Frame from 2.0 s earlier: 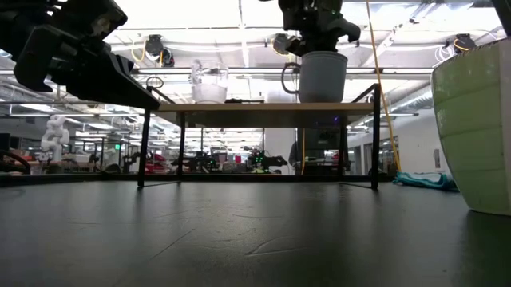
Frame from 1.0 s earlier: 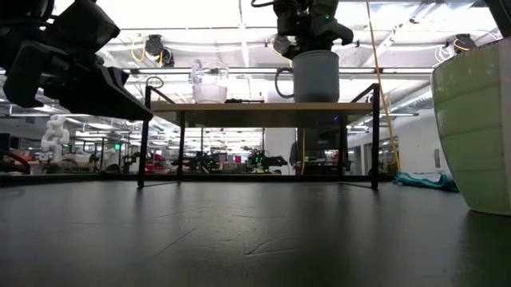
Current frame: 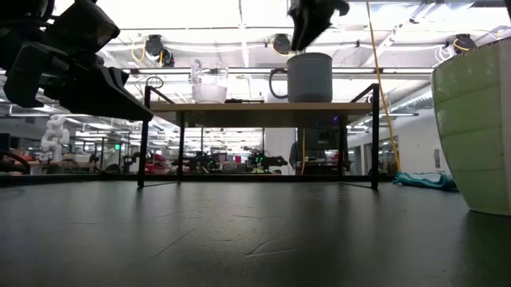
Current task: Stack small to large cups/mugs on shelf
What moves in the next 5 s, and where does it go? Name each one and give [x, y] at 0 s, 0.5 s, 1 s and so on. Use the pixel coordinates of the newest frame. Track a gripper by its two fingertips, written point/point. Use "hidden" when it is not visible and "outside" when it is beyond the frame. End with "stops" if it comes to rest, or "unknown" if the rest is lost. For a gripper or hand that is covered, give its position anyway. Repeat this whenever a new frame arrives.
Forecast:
left gripper: [152, 117]/[148, 115] [153, 114]/[142, 97] [154, 111]/[135, 79] [165, 79]/[150, 59] [191, 31]/[181, 28] outside outside outside [266, 5]/[261, 4] [295, 13]/[290, 13] [300, 32]/[295, 32]
right gripper: [301, 49]/[292, 50] [331, 34]/[328, 33] [361, 19]/[363, 15] [387, 36]/[389, 20] [401, 59]/[400, 33] [407, 70]/[404, 40] [408, 72]/[404, 42] [407, 71]/[403, 43] [407, 77]/[405, 49] [413, 80]/[412, 54] [414, 79]/[413, 54]

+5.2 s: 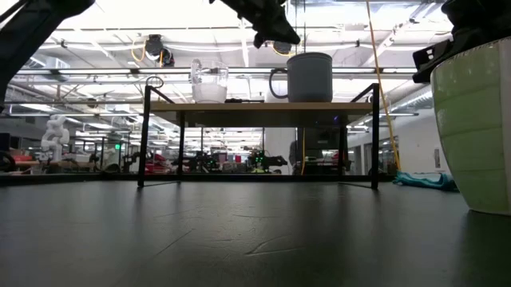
grey mug: [306, 78] [306, 78] [306, 78] [306, 78] [306, 78] [306, 78] [306, 78] [307, 78] [309, 77] [311, 76] [317, 59]
left gripper: [299, 41]/[295, 41] [285, 57]/[287, 53] [282, 60]/[282, 56] [278, 63]/[277, 60] [275, 66]/[272, 64] [276, 75]/[274, 72] [278, 85]/[276, 81] [281, 87]/[278, 83] [285, 84]/[282, 82] [288, 81]/[285, 80] [294, 63]/[291, 62]
right gripper: [414, 78]/[413, 54] [414, 81]/[414, 59] [414, 81]/[414, 59] [414, 80]/[414, 58] [414, 80]/[414, 58] [414, 80]/[414, 58] [414, 80]/[414, 58] [414, 82]/[413, 60] [412, 85]/[413, 63] [411, 89]/[413, 66] [410, 89]/[413, 66]

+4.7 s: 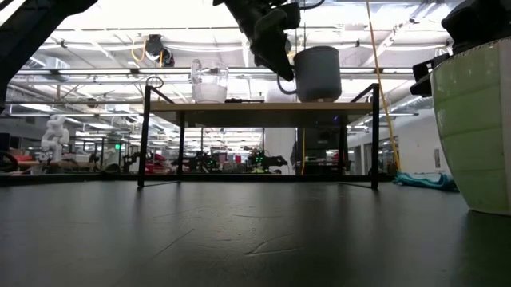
grey mug: [314, 74] [319, 49] [289, 20] [270, 30] [275, 41] [279, 54] [276, 64] [268, 69] [260, 73] [259, 73] [258, 77]
left gripper: [291, 79]/[288, 78] [296, 53]/[293, 51] [270, 22]/[266, 22] [250, 29]/[245, 28] [254, 38]/[249, 38] [257, 50]/[251, 50] [255, 60]/[250, 60] [249, 63]/[243, 63] [242, 67]/[236, 67] [241, 67]/[236, 67] [241, 72]/[236, 72]
right gripper: [410, 89]/[413, 66] [410, 89]/[413, 66] [411, 84]/[413, 65] stops

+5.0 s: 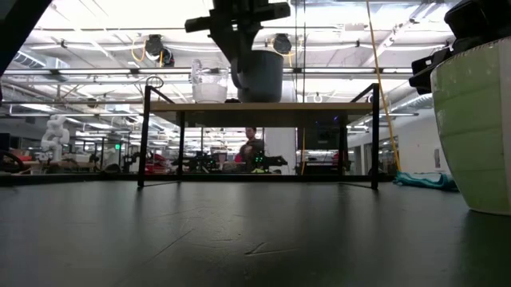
grey mug: [258, 77] [264, 77] [268, 77] [268, 77] [269, 77] [272, 77] [275, 77] stops
left gripper: [241, 72]/[236, 72] [247, 72]/[241, 71] [256, 72]/[244, 71] [259, 71]/[245, 70] [259, 71]/[247, 69] [265, 72]/[254, 68] [271, 72]/[260, 67] [274, 72]/[262, 67] [272, 72]/[260, 68] [268, 71]/[256, 69] [264, 70]/[252, 69]

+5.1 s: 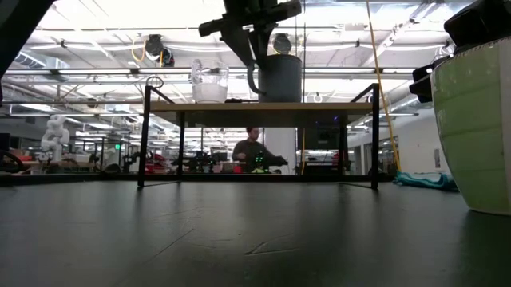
left gripper: [263, 69]/[252, 69] [267, 68]/[257, 68] [268, 68]/[259, 67] [267, 63]/[257, 63] [266, 56]/[255, 57] [265, 52]/[255, 54] [264, 44]/[254, 45] outside outside outside outside

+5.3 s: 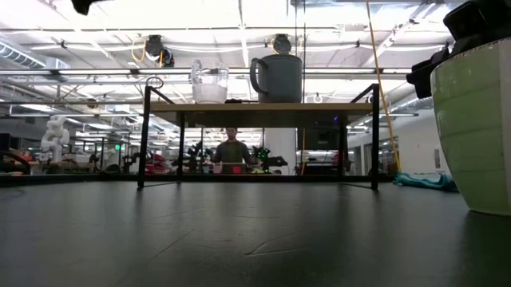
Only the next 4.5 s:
left gripper: outside [124, 18]/[117, 9] [126, 62]/[102, 52] [117, 92]/[105, 77] [125, 96]/[105, 81] [123, 99]/[105, 85] [123, 98]/[105, 85] [124, 96]/[106, 85] [124, 96]/[109, 87] [124, 96]/[110, 88]
right gripper: [406, 77]/[413, 68] [406, 77]/[413, 68] [404, 63]/[415, 73] [404, 63]/[415, 73] [403, 57]/[415, 70] [418, 38]/[416, 61] [416, 28]/[412, 50] [413, 18]/[408, 39] [409, 8]/[406, 27] [407, 2]/[405, 19]

